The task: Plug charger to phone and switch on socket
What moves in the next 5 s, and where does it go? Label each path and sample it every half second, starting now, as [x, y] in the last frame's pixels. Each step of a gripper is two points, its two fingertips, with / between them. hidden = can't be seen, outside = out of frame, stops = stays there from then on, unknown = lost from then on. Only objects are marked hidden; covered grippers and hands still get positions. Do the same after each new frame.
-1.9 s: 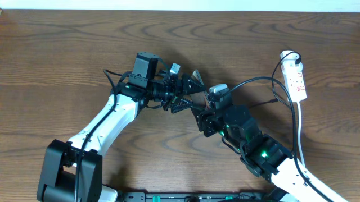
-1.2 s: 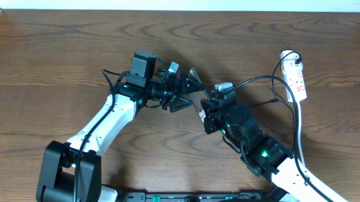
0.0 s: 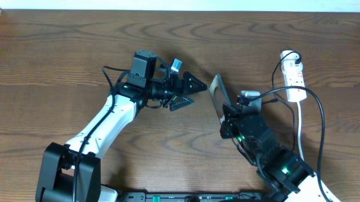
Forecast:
Galaxy smartphone: [220, 102] [235, 120] [235, 134] [235, 142] [232, 137] [225, 125] [210, 125] [209, 124] [206, 118] [202, 109] [199, 105]
robot's left gripper: [195, 100]/[207, 88] [180, 94]/[198, 87] [147, 89]/[166, 80] [129, 76]/[152, 74] [128, 80]/[151, 78] [134, 85]/[155, 82] [137, 97]/[157, 92] [145, 99]/[162, 100] [151, 102]/[165, 107] [155, 98]/[166, 98] [165, 90]/[175, 87]
robot's right gripper: [225, 105]/[226, 105] [250, 123]/[250, 123] [244, 136]/[244, 136] [243, 144]/[244, 144] [263, 145]/[263, 145] [236, 130]/[237, 130] [221, 130]/[221, 130] [221, 129]/[221, 129] [221, 123]/[221, 123] [214, 115]/[214, 115] [209, 111]/[209, 111]

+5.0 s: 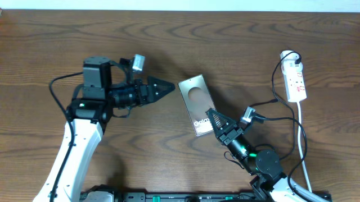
Galaxy smartphone: [199, 105] [191, 94] [187, 86] [184, 85] [185, 82] [186, 81] [186, 81] [167, 76] [155, 75] [156, 78] [158, 81]
robot's left gripper: [165, 90]/[175, 87] [176, 92]/[185, 91] [179, 87]/[185, 83] [189, 87]/[195, 83] [190, 83]/[194, 80] [192, 80]/[192, 80] [191, 80]/[192, 79] [181, 73]/[182, 73] [154, 72]/[154, 71] [155, 76]/[156, 76] [162, 80]/[162, 80]
robot's right gripper: [209, 111]/[209, 111] [202, 100]/[202, 100] [198, 93]/[198, 93] [196, 91]/[196, 91] [197, 89]/[196, 89] [197, 88]/[197, 89] [197, 88]/[195, 90] [195, 89]/[192, 94] [193, 95]/[211, 97] [209, 95]/[235, 99] [239, 110]/[270, 121]

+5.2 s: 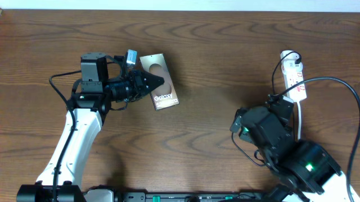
black charger cable: [274, 112] [274, 112] [274, 112] [274, 112] [274, 112] [272, 113] [265, 116] stops
robot's right gripper: [238, 112]/[268, 124] [241, 102]/[263, 117] [249, 103]/[267, 118] [254, 102]/[267, 116] [255, 104]/[259, 108] [243, 104]/[246, 105] [212, 100]/[223, 102] [209, 101]/[226, 104] [220, 90]/[234, 95] [225, 91]/[230, 93] [227, 92]/[228, 92]

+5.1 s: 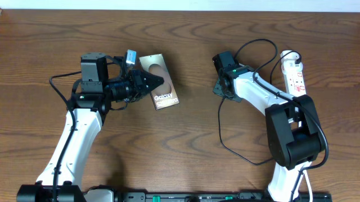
Galaxy smartphone: [159, 82] [160, 82] [163, 82] [164, 84] [170, 70] [172, 67] stops
black charger cable: [263, 115] [262, 116] [261, 121] [247, 129] [245, 127] [243, 123] [242, 121] stops
robot's left gripper: [162, 80]/[162, 80] [162, 81]/[163, 80] [166, 82]/[166, 81] [167, 83]/[167, 83] [173, 69]/[174, 69] [176, 68]/[176, 68] [176, 64]/[176, 64] stops
robot's right gripper: [228, 92]/[228, 92] [225, 92]/[225, 92] [219, 107]/[219, 107] [192, 131]/[192, 131] [189, 126]/[189, 126] [188, 117]/[188, 117] [186, 113]/[186, 113] [188, 114]/[188, 114] [188, 112]/[188, 112] stops

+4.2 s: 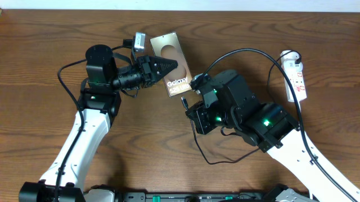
Galaxy smartphone: [172, 65] [172, 65] [172, 65] [172, 65] [171, 65] [169, 62] [172, 64] [171, 64] [173, 70] [180, 87] [175, 104]
black charger cable: [242, 121] [242, 120] [242, 120] [242, 120] [241, 119] [241, 117] [240, 118] [240, 118] [238, 121] [238, 131] [235, 138]
robot's left gripper: [176, 64]/[176, 64] [176, 65]/[177, 64] [176, 65]/[177, 65] [176, 65]/[177, 65] [176, 65]/[177, 64] [173, 62]/[173, 62] [177, 66]/[177, 66] [176, 65]/[176, 64] [177, 69]/[177, 69] [182, 84]/[182, 84] [177, 106]/[178, 106]
robot's right gripper: [188, 113]/[188, 113] [188, 110]/[188, 110] [188, 110]/[188, 110] [188, 110]/[188, 110] [187, 108]/[187, 108] [184, 100]/[184, 100] [183, 105]/[191, 100] [184, 104]/[184, 104] [181, 109]/[194, 103] [201, 128]/[227, 113] [213, 137]/[241, 124]

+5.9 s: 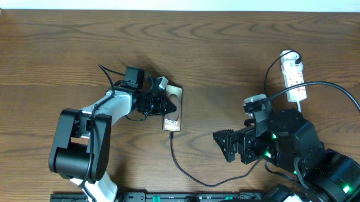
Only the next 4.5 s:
robot's left gripper: [175, 109]/[175, 109] [174, 109]/[175, 109] [175, 110]/[176, 110] [174, 110]/[176, 110] [169, 106]/[174, 106] [163, 104]/[173, 103] [157, 100]/[170, 100] [134, 99]/[158, 99] [118, 77]/[147, 78] [108, 87]/[140, 89]
robot's right gripper: [215, 134]/[244, 123] [218, 130]/[248, 121] [216, 126]/[246, 118] [211, 121]/[241, 115] [211, 120]/[241, 115] [211, 122]/[242, 117] [211, 122]/[242, 117] [216, 119]/[247, 115] [215, 112]/[247, 109] [221, 111]/[254, 110]

